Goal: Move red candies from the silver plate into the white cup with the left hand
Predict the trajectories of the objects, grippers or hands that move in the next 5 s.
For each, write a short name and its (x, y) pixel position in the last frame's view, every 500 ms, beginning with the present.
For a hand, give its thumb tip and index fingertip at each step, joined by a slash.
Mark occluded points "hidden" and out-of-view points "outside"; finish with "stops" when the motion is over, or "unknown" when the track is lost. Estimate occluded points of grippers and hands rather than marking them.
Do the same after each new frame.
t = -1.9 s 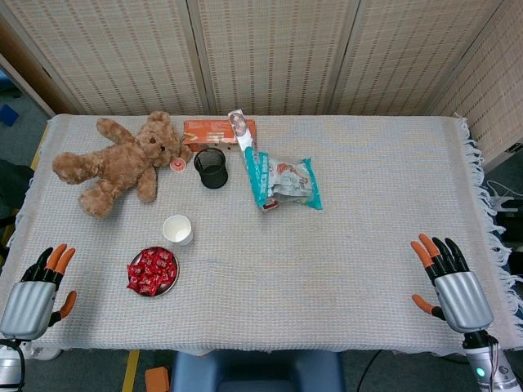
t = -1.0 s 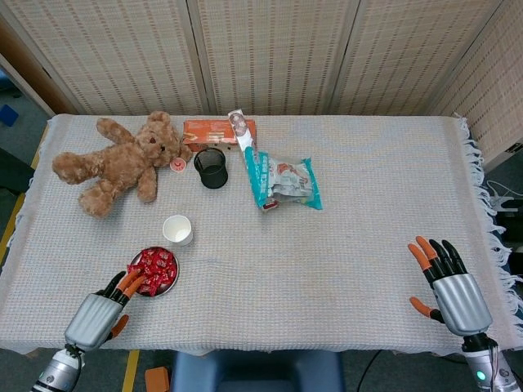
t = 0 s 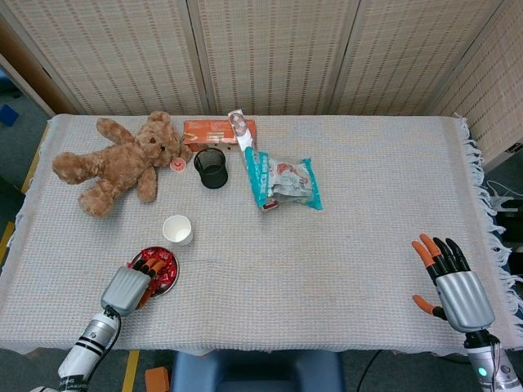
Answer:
red wrapped candy: hidden hidden (152, 279) (152, 276) (153, 273) (163, 261) (178, 238) (185, 228) (180, 234) stops
left robot hand: (151, 290)/(165, 263) (152, 288)/(161, 268) (151, 286)/(158, 269) (153, 282)/(156, 270) (155, 277)/(157, 269) (164, 266)/(168, 257) (181, 242)/(184, 233) (188, 230)/(196, 214) (171, 253)/(187, 221) (144, 294)/(160, 255) (135, 296)/(149, 261)
right robot hand: (414, 296)/(413, 243) (414, 297)/(413, 243) (413, 299)/(412, 244) (413, 299)/(412, 244) (413, 299)/(411, 244) (414, 299)/(412, 244) (415, 298)/(413, 243) (415, 298)/(413, 243) (414, 299)/(412, 244) (411, 307)/(407, 253) (411, 309)/(406, 255)

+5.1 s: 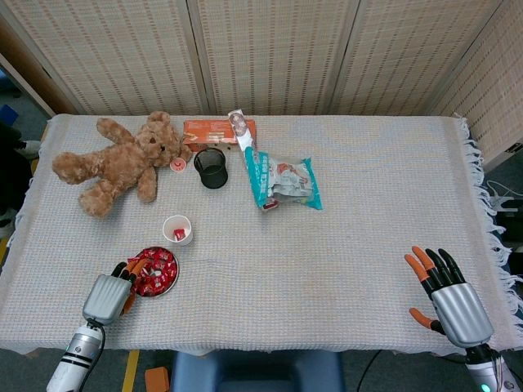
red wrapped candy: (139, 279) (139, 279) (136, 281) (135, 282) (136, 282) (137, 279) (145, 261) (173, 227) (180, 229) stops
left robot hand: (133, 295)/(147, 261) (134, 294)/(143, 265) (133, 292)/(137, 272) (134, 290)/(136, 276) (136, 288)/(136, 277) (138, 284)/(137, 275) (144, 266)/(146, 254) (170, 233)/(172, 220) (176, 233)/(183, 216) (169, 250)/(178, 227) (139, 285)/(147, 258)

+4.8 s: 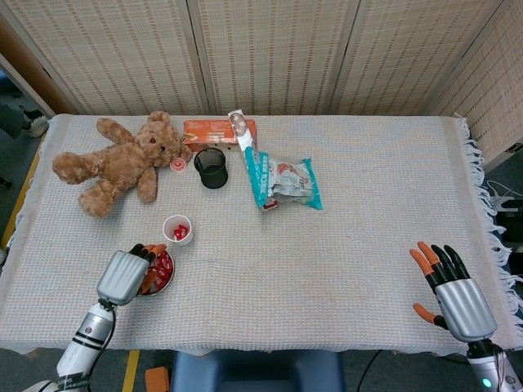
red wrapped candy: hidden (119, 290) (119, 290) (120, 290) (121, 290) (124, 291) (126, 291) (134, 281) (161, 247) (180, 228) (184, 226)
left robot hand: (155, 274)/(165, 246) (114, 301)/(120, 277) (112, 300)/(116, 278) (114, 298)/(117, 281) (116, 296)/(119, 284) (123, 294)/(124, 284) (126, 296)/(126, 285) (134, 288)/(135, 274) (161, 254)/(163, 240) (178, 236)/(184, 218) (176, 250)/(184, 228)

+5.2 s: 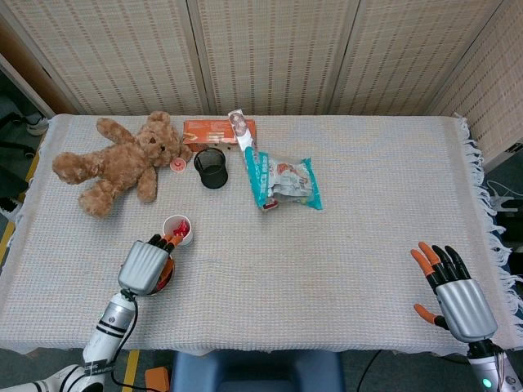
red wrapped candy: hidden (155, 263) hidden hidden (155, 265) (155, 270) (155, 275) (159, 265) (172, 239) (188, 230) (199, 247)
left robot hand: (172, 261)/(181, 238) (148, 288)/(159, 259) (155, 283)/(168, 252) (154, 280)/(164, 261) (154, 280)/(162, 263) (153, 281)/(159, 266) (152, 282)/(156, 268) (156, 271)/(158, 258) (168, 245)/(172, 231) (182, 232)/(187, 216) (180, 234)/(190, 210)

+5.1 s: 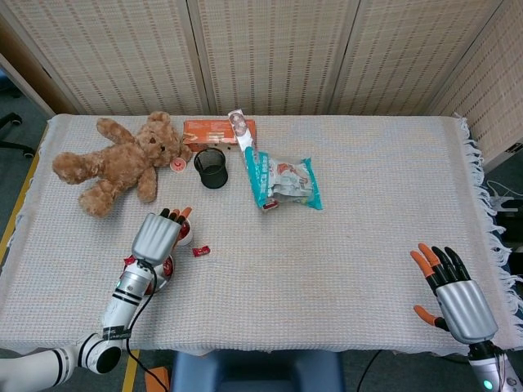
red wrapped candy: (201, 251) (200, 248) (200, 248) hidden hidden hidden hidden hidden (178, 225) stops
left robot hand: (180, 234)/(190, 208) (191, 278)/(210, 256) (198, 265)/(215, 246) (201, 259)/(213, 241) (201, 255)/(208, 244) (198, 253)/(205, 244) (192, 245)/(198, 234) (184, 233)/(190, 216) (165, 255)/(174, 229) (119, 294)/(124, 264) (122, 306)/(126, 274)
right robot hand: (415, 307)/(412, 252) (412, 310)/(407, 255) (411, 312)/(405, 258) (412, 311)/(406, 257) (413, 311)/(407, 256) (412, 311)/(407, 256) (412, 311)/(407, 256) (413, 310)/(408, 255) (411, 311)/(405, 257) (407, 313)/(399, 260) (406, 314)/(398, 261)

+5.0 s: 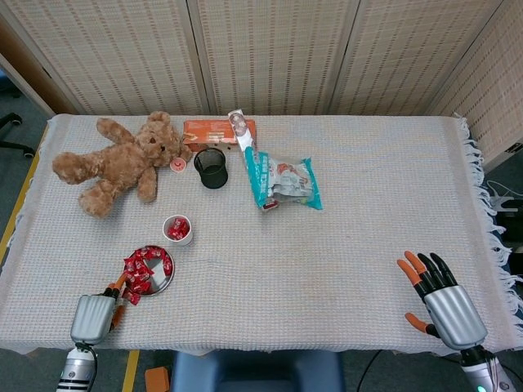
red wrapped candy: (131, 296) (134, 301) (136, 302) (138, 306) (136, 306) (137, 295) (152, 249) (179, 226) stops
left robot hand: (122, 306)/(126, 274) (134, 304)/(140, 274) (134, 308)/(141, 283) (134, 313)/(138, 294) (133, 312)/(135, 298) (134, 300)/(136, 286) (150, 254)/(153, 240) (175, 233)/(180, 216) (169, 249)/(178, 221) (144, 285)/(156, 252) (142, 283)/(153, 256)
right robot hand: (406, 314)/(398, 261) (406, 314)/(398, 260) (407, 314)/(398, 260) (407, 314)/(399, 261) (407, 314)/(399, 260) (407, 312)/(399, 259) (408, 310)/(401, 256) (411, 307)/(405, 252) (410, 309)/(405, 254) stops

